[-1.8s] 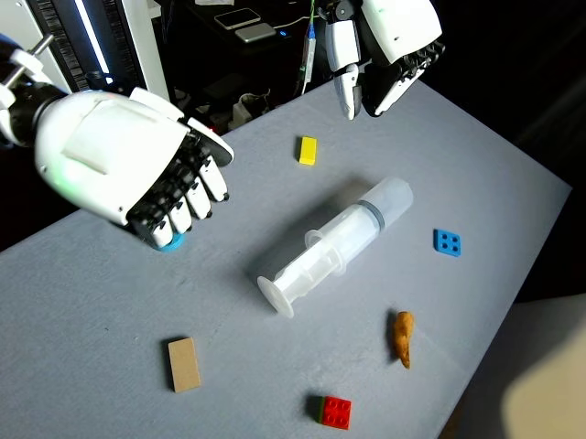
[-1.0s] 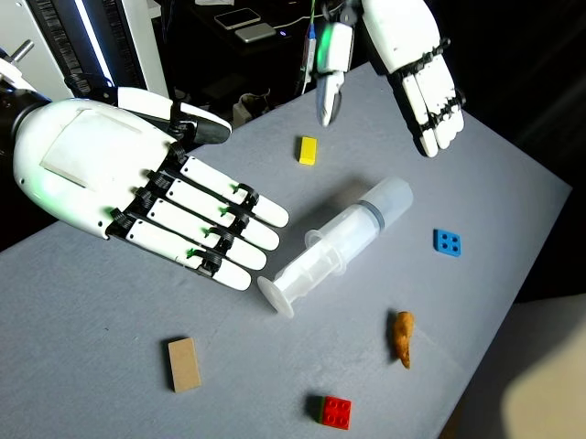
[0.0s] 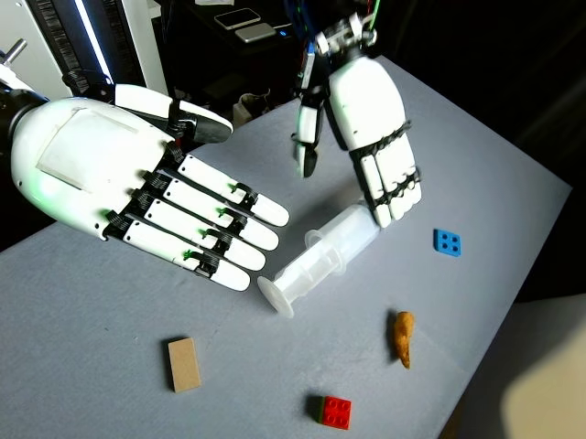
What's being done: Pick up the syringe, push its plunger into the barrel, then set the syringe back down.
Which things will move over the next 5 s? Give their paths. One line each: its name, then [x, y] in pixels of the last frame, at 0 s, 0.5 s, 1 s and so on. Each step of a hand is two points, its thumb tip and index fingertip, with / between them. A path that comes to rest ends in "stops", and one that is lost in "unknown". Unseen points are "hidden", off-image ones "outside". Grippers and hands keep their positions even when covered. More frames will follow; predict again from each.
large translucent plastic syringe: [337, 245] [337, 245] [337, 245] [337, 245] [337, 245] [337, 245] [335, 243] [331, 238] [329, 229] [330, 218] [342, 213]
left robot hand: [230, 132]/[287, 219] [228, 123]/[288, 208] [227, 124]/[287, 209] [227, 124]/[287, 208] [227, 124]/[287, 208] [227, 124]/[287, 208] [225, 127]/[284, 210] [225, 131]/[283, 214] [227, 128]/[283, 217] [227, 128]/[272, 233] [221, 157]/[227, 295]
right robot hand: [306, 176]/[383, 225] [303, 191]/[375, 239] [296, 209]/[360, 259] [302, 216]/[364, 265] [308, 223]/[368, 271] [314, 230]/[372, 277] [315, 228]/[368, 276] [311, 226]/[361, 264] [307, 217]/[352, 254] [308, 204]/[347, 250] [320, 197]/[359, 245]

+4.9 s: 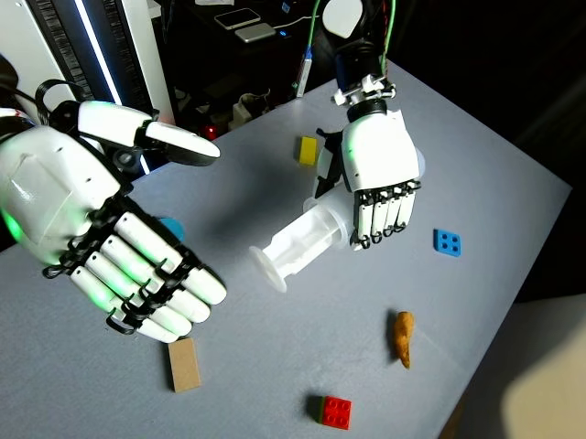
large translucent plastic syringe: [341, 214] [349, 210] [357, 206] [364, 204] [375, 200] [383, 194] [389, 189] [395, 184] [401, 179] [391, 184] [372, 191]
left robot hand: [217, 155]/[223, 296] [240, 166]/[245, 289] [262, 177]/[268, 283] [293, 174]/[298, 275] [311, 159]/[318, 268] [319, 146]/[327, 256] [327, 128]/[338, 238] [334, 112]/[347, 217] [341, 96]/[354, 197] [323, 65]/[352, 175] [301, 72]/[340, 192]
right robot hand: [318, 198]/[357, 246] [328, 192]/[367, 243] [338, 185]/[378, 239] [345, 182]/[385, 237] [353, 180]/[394, 235] [358, 177]/[398, 232] [357, 173]/[395, 229] [357, 170]/[391, 227] [357, 166]/[388, 226] [354, 169]/[374, 228] [339, 176]/[352, 235]

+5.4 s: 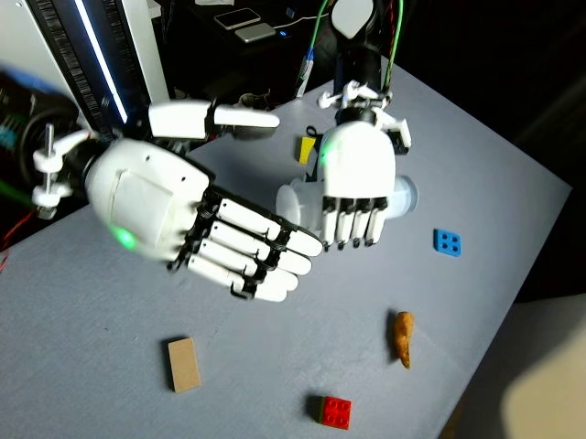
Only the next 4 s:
large translucent plastic syringe: [348, 201] [341, 214] [353, 220] [353, 222] [350, 227] [348, 229] stops
left robot hand: [277, 123]/[320, 250] [272, 151]/[323, 253] [274, 149]/[324, 246] [275, 147]/[325, 244] [275, 147]/[326, 245] [274, 147]/[325, 241] [267, 143]/[326, 232] [258, 148]/[314, 222] [250, 169]/[276, 205]
right robot hand: [313, 187]/[326, 247] [304, 203]/[326, 260] [309, 213]/[336, 270] [308, 217]/[337, 274] [300, 226]/[347, 288] [286, 219]/[360, 291] [304, 204]/[395, 260] [341, 182]/[423, 210] [352, 177]/[381, 178]

